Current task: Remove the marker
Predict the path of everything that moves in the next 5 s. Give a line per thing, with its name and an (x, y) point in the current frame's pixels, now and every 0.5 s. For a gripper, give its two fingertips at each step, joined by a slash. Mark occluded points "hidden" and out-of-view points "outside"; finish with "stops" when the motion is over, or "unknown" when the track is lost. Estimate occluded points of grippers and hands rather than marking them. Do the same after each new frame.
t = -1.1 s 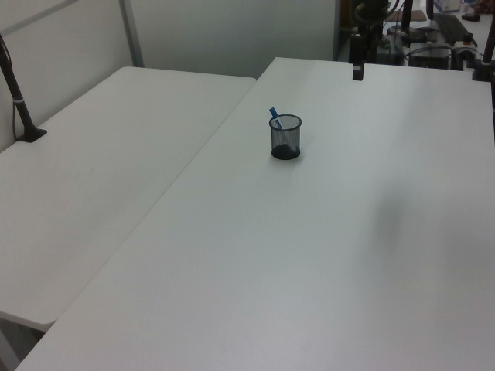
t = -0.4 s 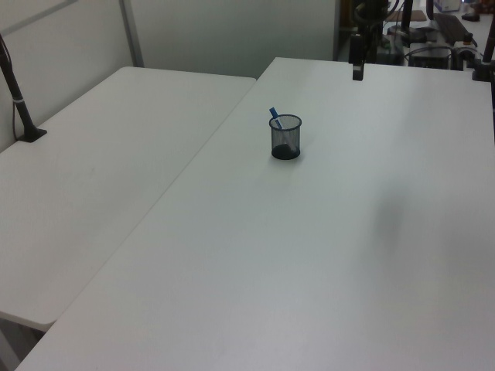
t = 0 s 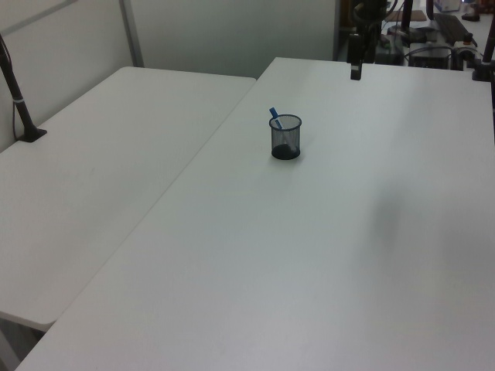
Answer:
blue and white marker: (283, 130) (283, 130) (283, 130) (283, 130) (283, 130) (283, 130) (284, 128) (279, 115) (279, 91) (286, 113) (290, 157)
gripper: (369, 64)/(357, 79) (349, 67)/(336, 82) (318, 79)/(303, 93) (294, 89)/(279, 102) (284, 103)/(270, 114) (280, 108)/(271, 115) (276, 110)/(273, 113) (271, 98)/(268, 100) (271, 60)/(267, 62) (276, 88)/(272, 91) (275, 138)/(272, 142)

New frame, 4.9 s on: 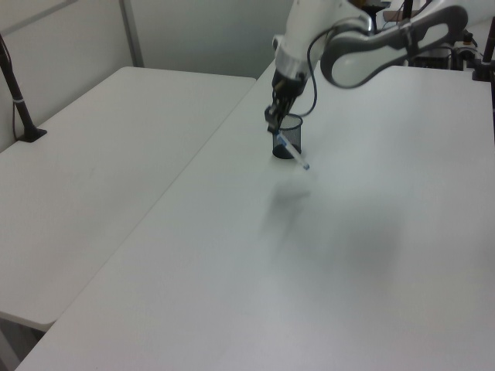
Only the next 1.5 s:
blue and white marker: (290, 148) (291, 185) stops
gripper: (275, 126)/(272, 129) (279, 156)/(273, 164) (288, 136)/(273, 154) (327, 99)/(313, 119)

